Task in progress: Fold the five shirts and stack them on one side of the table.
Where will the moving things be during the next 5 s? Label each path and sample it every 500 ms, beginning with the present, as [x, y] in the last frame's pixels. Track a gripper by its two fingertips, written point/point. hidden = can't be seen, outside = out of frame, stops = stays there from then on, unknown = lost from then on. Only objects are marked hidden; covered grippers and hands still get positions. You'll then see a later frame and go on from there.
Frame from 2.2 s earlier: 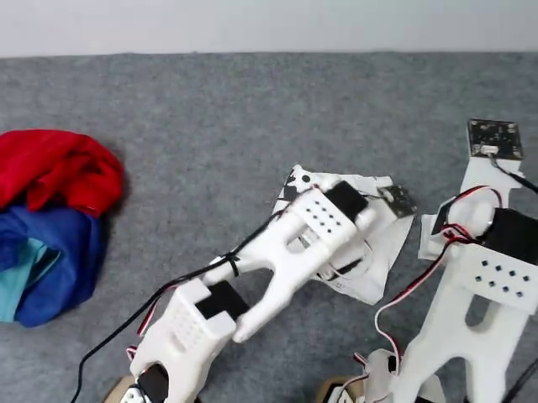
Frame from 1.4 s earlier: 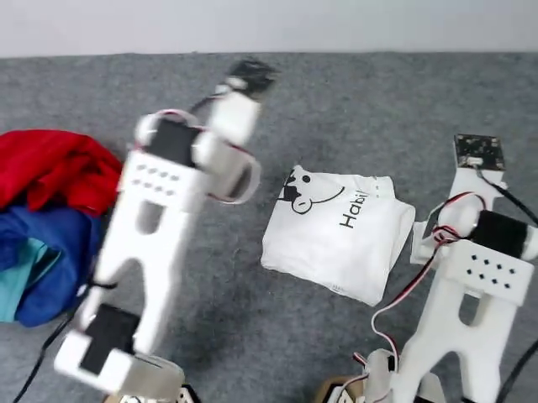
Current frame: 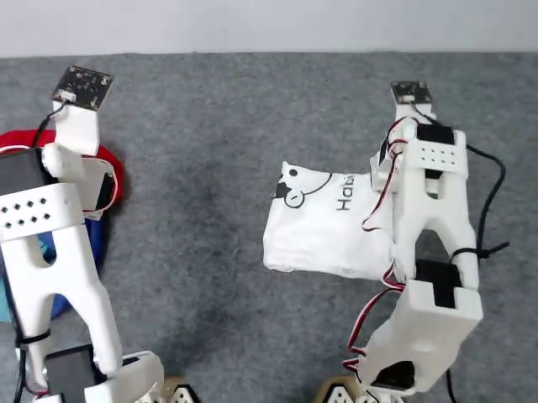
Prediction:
white folded printed shirt: [335, 223] [332, 219] [331, 217] [331, 217] [331, 218] [330, 219] [329, 221] [329, 221] [329, 221] [329, 221] [345, 215]
left gripper: [91, 202]/[97, 203] [91, 202]/[97, 203] [91, 202]/[97, 203] [91, 202]/[97, 203] [91, 202]/[97, 203] [91, 202]/[97, 203] [91, 202]/[97, 203] [91, 202]/[97, 203] [85, 202]/[92, 203] [80, 201]/[87, 202] [79, 201]/[86, 202]
right gripper: [388, 191]/[394, 191] [382, 179]/[388, 178] [367, 184]/[373, 182] [349, 204]/[354, 202] [334, 236]/[340, 233] [293, 237]/[299, 233] [286, 212]/[292, 208] [280, 228]/[286, 224] [313, 222]/[338, 221] [346, 216]/[390, 218] [371, 201]/[403, 200]

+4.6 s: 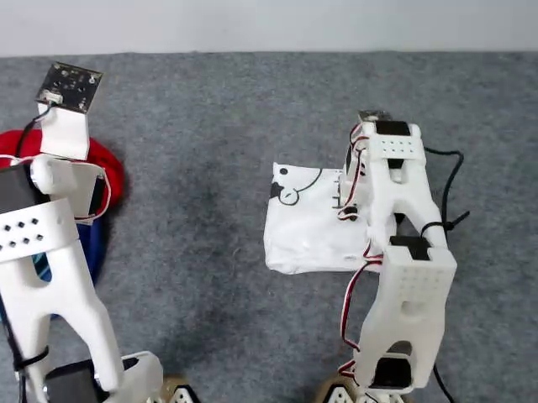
white folded printed shirt: [330, 221] [349, 214] [369, 207] [371, 199] [369, 191] [368, 185] [368, 185] [385, 188] [470, 219] [492, 231] [492, 233]
left gripper: [79, 201]/[86, 202] [79, 201]/[86, 202] [79, 201]/[86, 202] [79, 201]/[86, 202] [79, 201]/[86, 202] [79, 201]/[86, 202] [79, 201]/[86, 202] [79, 201]/[86, 202] [79, 201]/[86, 202] [76, 201]/[84, 203] [72, 215]/[84, 217]
right gripper: [352, 215]/[400, 217] [376, 197]/[403, 196] [399, 179]/[406, 174] [395, 169]/[402, 165] [384, 160]/[396, 160] [376, 158]/[392, 159] [379, 178]/[391, 179] [395, 192]/[402, 194] [483, 219]/[488, 222] [509, 234]/[524, 245] [490, 246]/[510, 256]

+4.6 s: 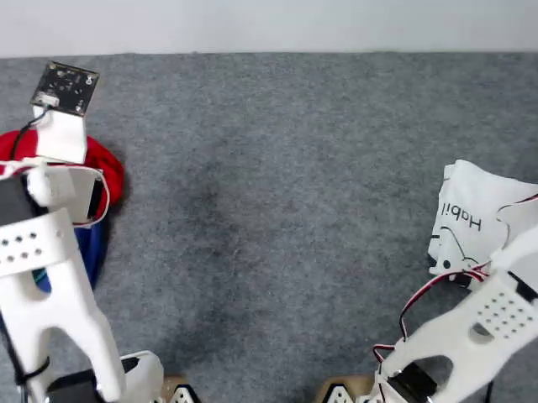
dark blue printed shirt: [49, 256] [49, 256] [49, 256] [49, 256] [49, 256] [57, 244] [114, 191] [253, 218] [279, 238] [274, 243] [273, 243]
red crumpled shirt: [55, 170] [55, 170] [55, 170] [55, 170] [55, 170] [56, 167] [62, 163] stops
left gripper: [76, 201]/[83, 203] [71, 218]/[85, 220] [67, 234]/[86, 237] [53, 252]/[84, 254] [52, 257]/[87, 257] [65, 227]/[76, 228] [98, 157]/[105, 159] [240, 175]/[247, 179] [263, 200]/[288, 216] [210, 189]/[258, 207] [265, 222]/[300, 253]
right gripper: [510, 237]/[528, 249] [485, 248]/[505, 258] [460, 260]/[482, 266] [436, 271]/[461, 276] [422, 304]/[447, 304] [432, 291]/[445, 292] [434, 288]/[445, 290] [434, 288]/[445, 290] [434, 288]/[445, 290] [409, 283]/[420, 281] [432, 289]/[443, 290]

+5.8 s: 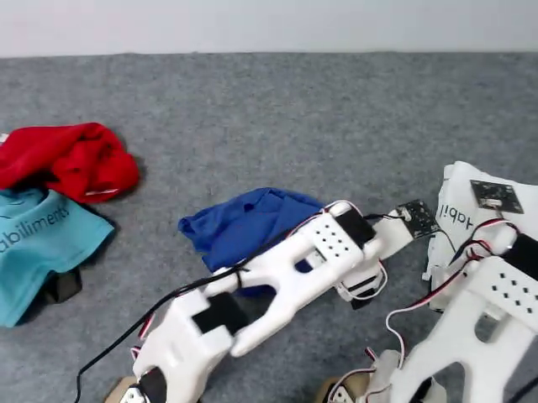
dark blue printed shirt: [273, 243] [273, 243] [273, 243] [273, 243] [273, 243] [269, 236] [245, 223] [232, 216] [260, 188] [257, 218] [244, 236]
left gripper: [330, 268]/[357, 305] [325, 257]/[349, 290] [322, 258]/[346, 290] [322, 263]/[344, 292] [332, 264]/[338, 271] [326, 206]/[332, 212] [247, 122]/[255, 126] [191, 99]/[200, 103] [274, 52]/[284, 60] [215, 127]/[223, 135] [185, 175]/[193, 181]
right gripper: [445, 293]/[456, 296] [445, 293]/[456, 296] [445, 293]/[456, 296] [445, 293]/[456, 296] [445, 293]/[456, 296] [443, 292]/[454, 295] [425, 285]/[436, 286] [394, 275]/[405, 272] [390, 285]/[402, 282] [391, 278]/[403, 274] [350, 252]/[365, 245]

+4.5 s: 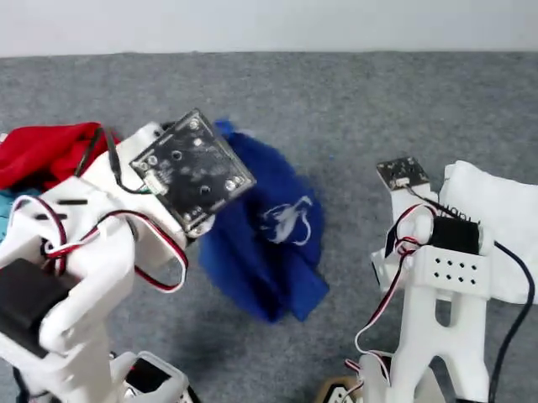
dark blue printed shirt: [256, 220] [243, 237] [231, 254] [224, 268] [229, 277] [232, 283] [233, 283] [231, 283] [226, 284] [228, 286] [232, 289]
left gripper: [210, 133]/[219, 140] [183, 178]/[191, 183] [156, 222]/[163, 227] [133, 254]/[140, 257] [117, 264]/[123, 267] [109, 270]/[115, 273] [109, 270]/[116, 273] [102, 268]/[108, 271] [91, 264]/[98, 266] [94, 264]/[100, 267] [99, 267]/[106, 269]
right gripper: [391, 277]/[403, 274] [347, 250]/[363, 243] [303, 223]/[322, 212] [289, 223]/[306, 211] [320, 263]/[329, 253] [321, 266]/[331, 256] [292, 248]/[307, 235] [286, 258]/[298, 247] [286, 245]/[302, 230] [290, 259]/[307, 243] [295, 280]/[312, 263]

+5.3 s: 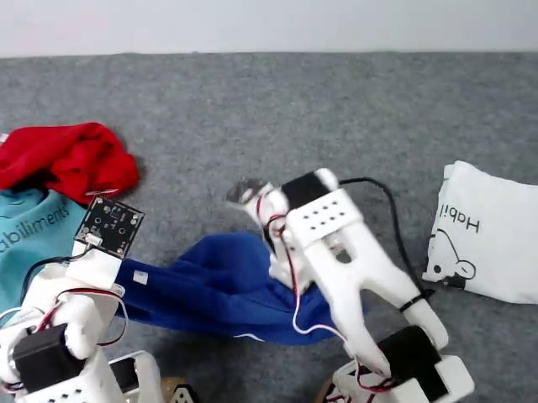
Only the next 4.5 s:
dark blue printed shirt: [234, 291] [234, 291] [233, 290] [225, 255] [216, 196] [222, 163] [245, 129] [277, 125] [282, 170] [286, 214]
left gripper: [103, 268]/[109, 270] [103, 268]/[109, 270] [101, 264]/[108, 267] [73, 211]/[80, 214] [31, 156]/[40, 159] [19, 115]/[30, 116] [36, 70]/[47, 72] [85, 54]/[94, 57] [115, 88]/[124, 92] [146, 122]/[154, 126]
right gripper: [298, 292]/[315, 275] [295, 286]/[304, 277] [296, 269]/[302, 264] [317, 195]/[324, 191] [354, 96]/[362, 92] [376, 41]/[385, 38] [412, 6]/[422, 3] [443, 16]/[453, 14] [432, 51]/[441, 48] [420, 86]/[429, 82]

